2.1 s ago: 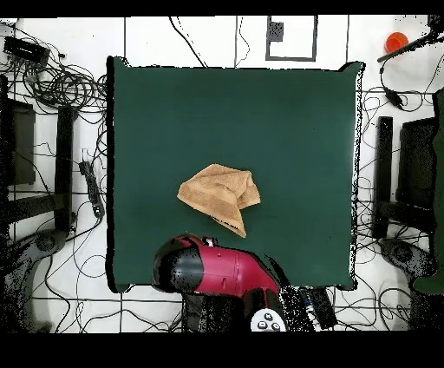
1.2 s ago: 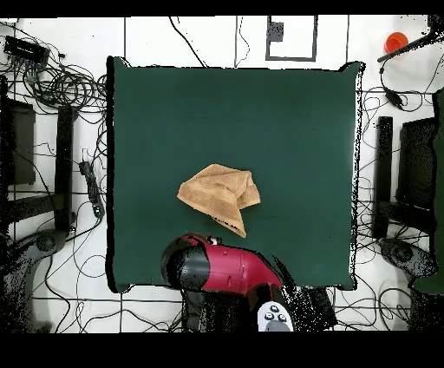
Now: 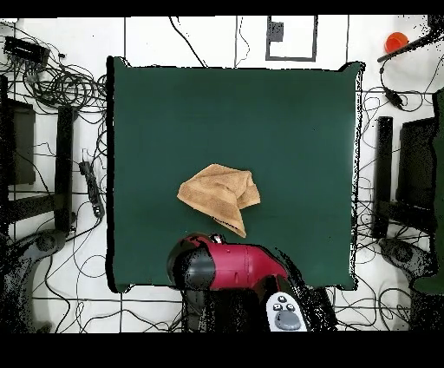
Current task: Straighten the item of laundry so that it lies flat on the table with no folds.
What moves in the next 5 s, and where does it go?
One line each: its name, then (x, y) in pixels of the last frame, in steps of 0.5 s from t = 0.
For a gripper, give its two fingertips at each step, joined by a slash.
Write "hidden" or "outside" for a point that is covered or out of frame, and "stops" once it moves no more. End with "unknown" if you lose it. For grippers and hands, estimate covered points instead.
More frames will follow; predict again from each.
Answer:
gripper: (198, 241)/(212, 239) (201, 239)/(214, 236) (199, 235)/(212, 231) (200, 229)/(214, 225) (205, 223)/(219, 219) (209, 218)/(223, 215) (211, 214)/(224, 210) (212, 211)/(226, 208) (212, 215)/(225, 211) (211, 220)/(224, 215) (211, 221)/(223, 216)

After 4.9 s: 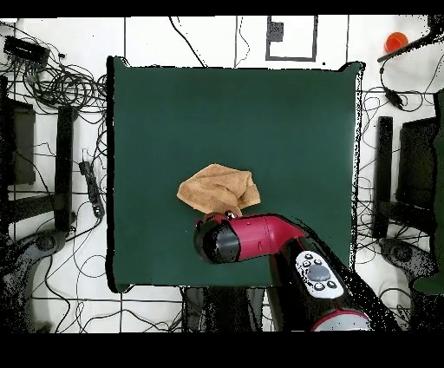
gripper: (211, 221)/(224, 216) (212, 219)/(225, 214) (215, 213)/(228, 208) (216, 208)/(229, 204) (214, 203)/(227, 198) (217, 200)/(230, 195) (224, 201)/(236, 195) (228, 204)/(240, 198) (228, 203)/(241, 197) (227, 199)/(240, 194) (227, 195)/(240, 190)

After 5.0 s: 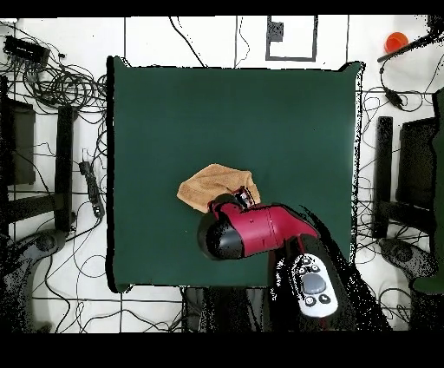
gripper: (227, 195)/(240, 190) (230, 196)/(243, 190) (231, 202)/(244, 196) (228, 205)/(241, 200) (227, 207)/(240, 202) (222, 214)/(235, 210) (219, 221)/(231, 216) (220, 229)/(232, 224) (229, 229)/(229, 229) stops

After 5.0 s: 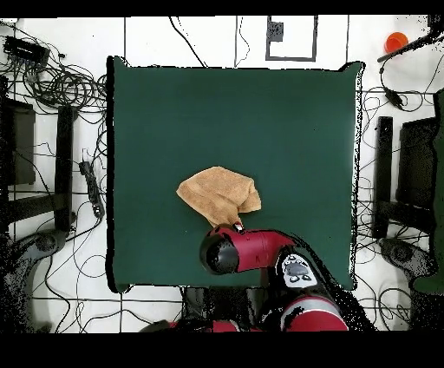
tan towel: (221, 199) (221, 199) (219, 199) (219, 199) (218, 199) (218, 198) (215, 197) (213, 197) (212, 197) stops
gripper: (229, 228)/(229, 228) (227, 229)/(227, 229) (222, 230)/(222, 230) (218, 232)/(218, 232) (217, 231)/(217, 231) (215, 229)/(215, 229) (203, 227)/(203, 227) (197, 225)/(197, 225) (195, 226)/(195, 226) (188, 225)/(188, 225) (185, 223)/(185, 223)

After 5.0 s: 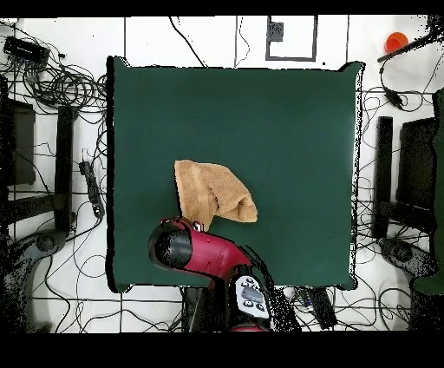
tan towel: (209, 196) (207, 197) (203, 199) (196, 202) (189, 205) (187, 206) (187, 206) (183, 206) (180, 206) stops
gripper: (185, 223)/(185, 223) (184, 225)/(184, 225) (179, 229)/(179, 229) (168, 230)/(168, 230) (158, 232)/(158, 232) (156, 232)/(156, 232) (155, 232)/(155, 232) (149, 230)/(149, 230) (145, 228)/(145, 228) (143, 225)/(143, 225) (142, 224)/(142, 224)

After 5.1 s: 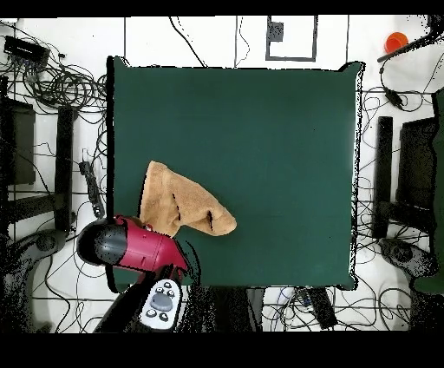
tan towel: (178, 205) (172, 209) (171, 211) (172, 212) (170, 216) stops
gripper: (142, 224)/(142, 224) (132, 229)/(132, 229) (131, 229)/(131, 229) (136, 233)/(136, 233) (138, 242)/(139, 243) (134, 243)/(145, 249) (138, 245)/(149, 251) (135, 255)/(145, 263) (129, 244)/(140, 252) (145, 214)/(157, 223) (160, 199)/(172, 208)

